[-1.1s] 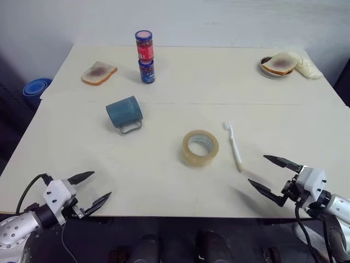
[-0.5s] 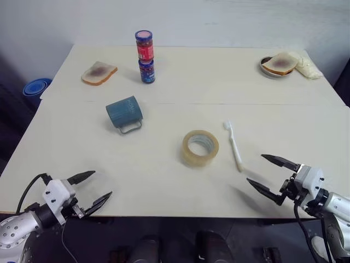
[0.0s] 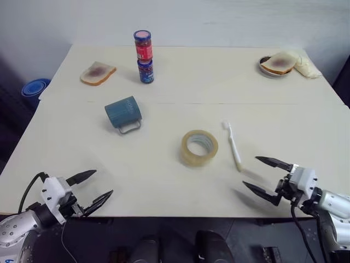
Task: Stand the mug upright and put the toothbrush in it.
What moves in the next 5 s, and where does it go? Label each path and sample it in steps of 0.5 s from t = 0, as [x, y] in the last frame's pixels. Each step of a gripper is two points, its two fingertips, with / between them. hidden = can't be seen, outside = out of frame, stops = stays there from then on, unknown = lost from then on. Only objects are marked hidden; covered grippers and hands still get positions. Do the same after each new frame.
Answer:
roll of clear packing tape: [200, 148] [200, 148] [220, 145] [300, 131] [313, 142] [320, 147] stops
teal mug: [125, 113] [125, 113] [125, 113] [126, 112] [120, 114] [127, 112] [128, 111] [126, 110] [125, 111] [187, 119] [183, 130]
left gripper: [97, 170]/[113, 190] [124, 164]/[135, 191] [127, 162]/[138, 188] [133, 155]/[144, 182] [131, 151]/[142, 178] [76, 157]/[96, 172] [114, 131]/[127, 143] [137, 129]/[144, 131] [139, 116]/[144, 119] [192, 132]/[196, 134] [184, 142]/[192, 156]
right gripper: [255, 157]/[242, 181] [197, 145]/[197, 170] [217, 151]/[214, 161] [297, 130]/[287, 140] [298, 125]/[284, 147] [227, 141]/[217, 168] [234, 150]/[223, 177] [241, 161]/[229, 187] [243, 162]/[230, 188] [267, 158]/[249, 182] [271, 154]/[252, 179]

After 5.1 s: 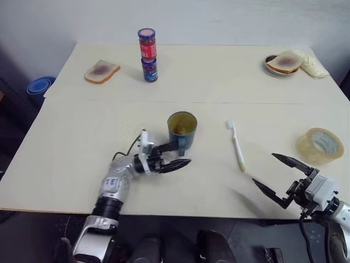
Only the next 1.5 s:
white toothbrush: [237, 146] [235, 145] [238, 145] [247, 146]
left gripper: [182, 144]/[191, 160] [141, 146]/[149, 170] [122, 145]/[133, 171] [122, 145]/[134, 171]
right gripper: [271, 153]/[252, 178] [273, 149]/[254, 171] [262, 141]/[249, 153] [243, 145]/[240, 147]

